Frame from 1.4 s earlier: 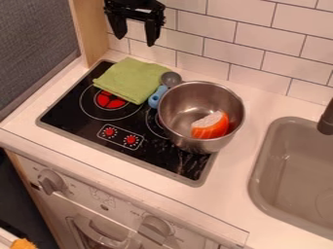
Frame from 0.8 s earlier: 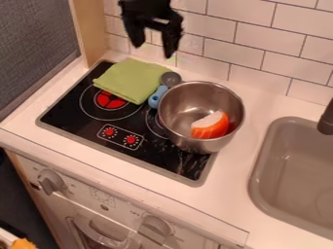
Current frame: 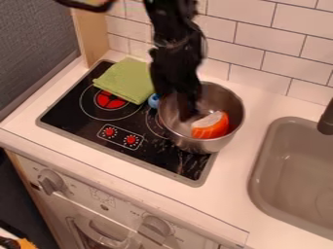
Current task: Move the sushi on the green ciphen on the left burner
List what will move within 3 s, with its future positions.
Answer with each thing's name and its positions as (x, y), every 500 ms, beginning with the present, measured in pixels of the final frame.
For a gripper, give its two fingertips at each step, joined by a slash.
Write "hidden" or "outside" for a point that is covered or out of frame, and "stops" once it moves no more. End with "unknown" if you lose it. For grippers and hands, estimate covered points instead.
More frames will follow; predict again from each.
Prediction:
orange and white sushi: (210, 125) (210, 125) (207, 125) (185, 78) (163, 31) (146, 46) (132, 63)
black robot gripper: (161, 98)/(185, 121) (178, 112)/(202, 137) (191, 117)/(215, 140) (171, 71)/(194, 88) (151, 25)/(173, 36) (136, 44)/(156, 53) (122, 61)/(142, 71)

